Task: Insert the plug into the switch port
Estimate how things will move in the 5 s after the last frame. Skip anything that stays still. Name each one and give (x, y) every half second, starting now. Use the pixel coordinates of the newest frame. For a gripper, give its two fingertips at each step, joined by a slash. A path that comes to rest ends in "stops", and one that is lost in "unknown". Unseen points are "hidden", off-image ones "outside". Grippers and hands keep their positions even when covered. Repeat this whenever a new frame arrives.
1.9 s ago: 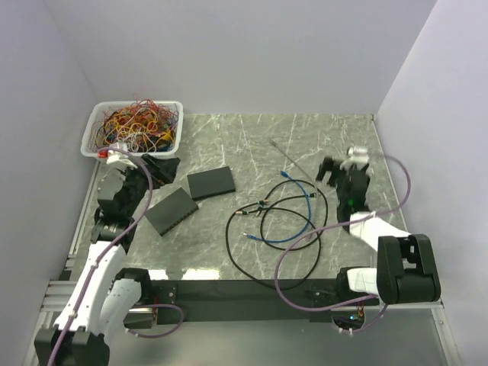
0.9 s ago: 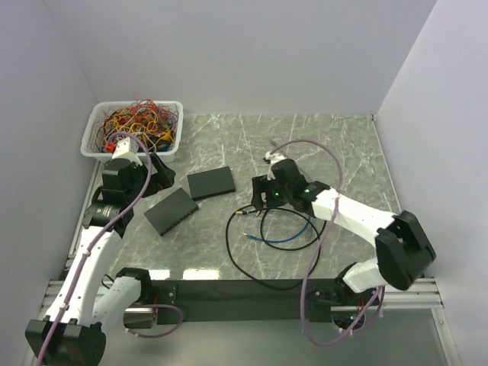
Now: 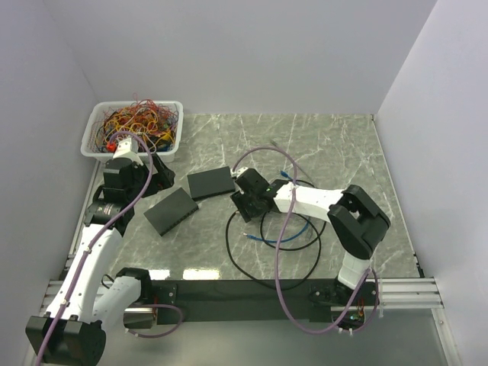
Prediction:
long black network cable: (273, 246) (271, 245) (266, 248) (257, 250) (250, 249) (249, 249) (249, 249) (249, 249) (248, 249) (246, 249) (231, 246)
robot's left gripper: (149, 181)/(173, 173) (149, 181)/(173, 173) (149, 181)/(173, 173) (151, 180)/(174, 172) (203, 190)/(220, 188) (235, 197)/(253, 198) (233, 186)/(249, 185) (241, 190)/(254, 189) (248, 188)/(251, 188) (243, 187)/(244, 187) (221, 188)/(221, 188)
robot's right gripper: (246, 217)/(259, 208) (243, 215)/(257, 206) (241, 213)/(247, 209) (248, 212)/(250, 211) (248, 194)/(250, 193) (249, 198)/(251, 196) (251, 200)/(253, 199) (251, 201)/(253, 199) (249, 200)/(251, 199) (242, 203)/(259, 189) (248, 195)/(250, 182)

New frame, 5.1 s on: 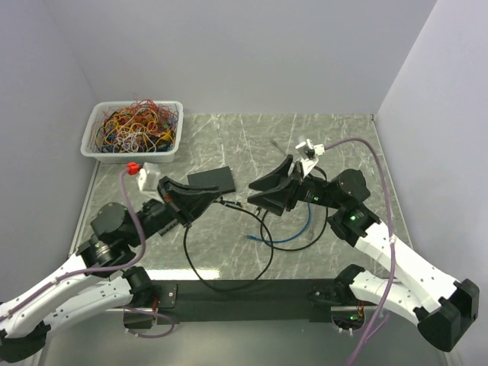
long black network cable: (229, 246) (230, 246) (230, 246) (231, 245) (233, 243) (270, 207) (319, 151) (348, 156) (309, 188) (291, 199) (280, 200)
robot's left gripper: (220, 189)/(220, 189) (224, 197)/(224, 197) (228, 197)/(228, 198) (228, 197)/(228, 197) (207, 186)/(226, 194) (185, 203)/(209, 197) (226, 214)/(246, 211) (274, 209)/(294, 210) (183, 188)/(206, 178) (147, 205)/(166, 188) (143, 203)/(160, 184)
robot's right gripper: (248, 197)/(248, 185) (239, 211)/(236, 200) (230, 210)/(228, 201) (227, 209)/(227, 207) (239, 191)/(239, 189) (299, 116)/(301, 116) (377, 26)/(380, 26) (394, 23)/(397, 23) (251, 148)/(253, 148) (213, 194)/(214, 192) (209, 222)/(210, 220)

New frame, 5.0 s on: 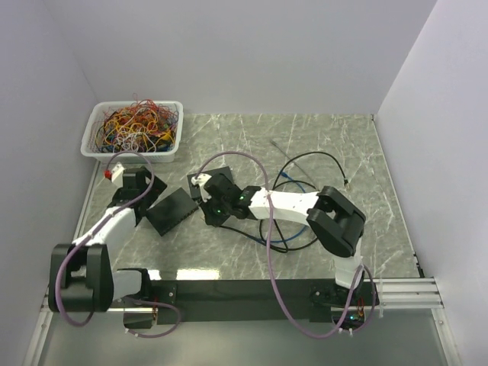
black network switch: (172, 211) (172, 212) (173, 214) (178, 218) (187, 223) (193, 226) stops
robot's left gripper: (144, 203)/(160, 184) (148, 200)/(165, 183) (154, 203)/(170, 186) (162, 210)/(177, 193) (175, 210)/(190, 194) (182, 213)/(196, 198) (183, 213)/(196, 199) (183, 213)/(196, 199) stops
robot's right gripper: (208, 222)/(210, 221) (205, 222)/(207, 221) (204, 227)/(206, 226) (207, 237)/(208, 236) (208, 241)/(209, 239) (211, 245)/(212, 244) (210, 245)/(211, 243) stops

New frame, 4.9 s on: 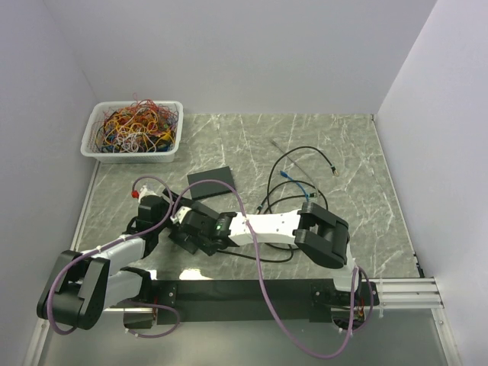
robot's left gripper: (183, 214)/(193, 201) (183, 214)/(193, 202) (183, 213)/(194, 201) (184, 213)/(194, 202) (187, 212)/(197, 201) (188, 212)/(198, 201) (187, 211)/(199, 201) (187, 211)/(199, 203) (188, 211)/(200, 204) (190, 214)/(202, 206) (189, 222)/(206, 212)
robot's right gripper: (207, 247)/(208, 245) (206, 247)/(208, 245) (207, 246)/(208, 244) (208, 243)/(209, 241) (210, 243)/(211, 241) (211, 241)/(212, 240) (211, 241)/(212, 239) (209, 241)/(211, 239) (209, 241)/(210, 239) (208, 242)/(211, 238) (201, 232)/(216, 215)

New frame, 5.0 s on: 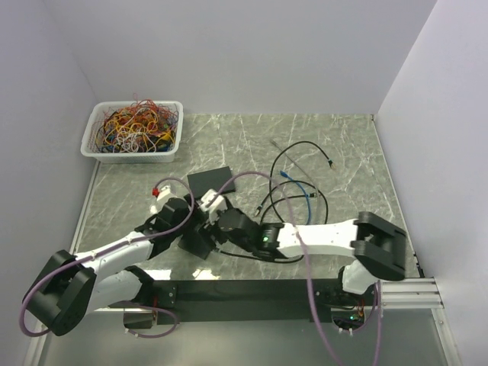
robot's left gripper: (189, 222)/(206, 212) (179, 212)/(197, 200) (182, 236)/(199, 224) (184, 240)/(201, 228) (178, 240)/(197, 226) (174, 235)/(193, 221) (179, 224)/(199, 213) (183, 223)/(201, 212) (183, 228)/(201, 217) stops
robot's right gripper: (201, 232)/(216, 215) (215, 221)/(235, 206) (210, 215)/(230, 205) (208, 223)/(228, 214) (197, 226)/(217, 217) (201, 221)/(221, 212) (235, 215)/(252, 207) (249, 235)/(262, 229) (245, 240)/(257, 233) (241, 238)/(254, 229) (240, 242)/(249, 235)

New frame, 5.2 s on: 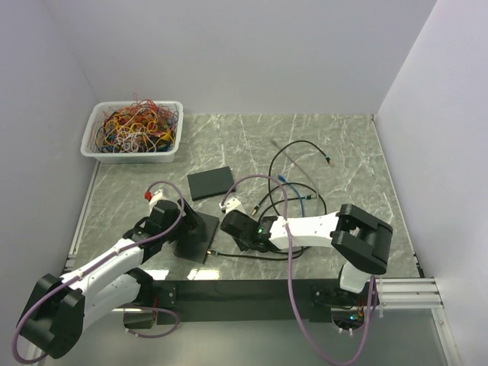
long black network cable: (274, 200) (274, 200) (273, 200) (268, 199) (268, 198) stops
blue network cable: (280, 218) (278, 224) (270, 215) (264, 216) (264, 213) (263, 213) (261, 213) (259, 213) stops
robot's left gripper: (183, 229)/(201, 218) (184, 224)/(202, 214) (202, 194)/(215, 190) (215, 196)/(224, 194) (218, 198)/(224, 198) (221, 198)/(222, 198) (214, 200)/(215, 199) (209, 199)/(210, 198) (208, 200)/(210, 199) (208, 198)/(210, 197) (205, 199)/(214, 193)
robot's right gripper: (240, 241)/(244, 238) (239, 238)/(240, 237) (227, 216)/(228, 216) (221, 216)/(221, 215) (222, 205)/(223, 205) (220, 210)/(220, 209) (216, 212)/(225, 204) (216, 213)/(223, 206) (214, 212)/(216, 211) (211, 215)/(213, 213) (212, 213)/(212, 213)

